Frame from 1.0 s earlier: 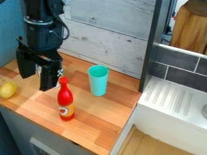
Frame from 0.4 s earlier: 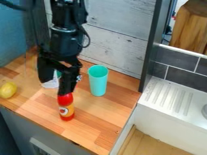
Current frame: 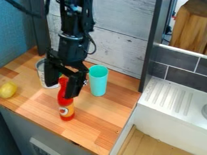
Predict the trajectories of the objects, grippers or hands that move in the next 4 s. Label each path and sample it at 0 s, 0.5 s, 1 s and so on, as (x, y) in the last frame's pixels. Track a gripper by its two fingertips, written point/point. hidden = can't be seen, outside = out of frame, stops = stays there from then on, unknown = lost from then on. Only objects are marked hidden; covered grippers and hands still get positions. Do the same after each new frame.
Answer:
red ketchup bottle: (66, 101) (66, 101) (66, 98) (75, 97) (90, 98) (104, 99) (113, 103) (112, 106) (112, 105)
black robot gripper: (51, 85)/(70, 97) (55, 88)/(66, 95) (55, 85)/(64, 90) (63, 84)/(72, 89) (78, 85)/(86, 91) (93, 86)/(101, 92) (102, 90)/(110, 96) (91, 80)/(104, 88) (71, 59)/(92, 70)

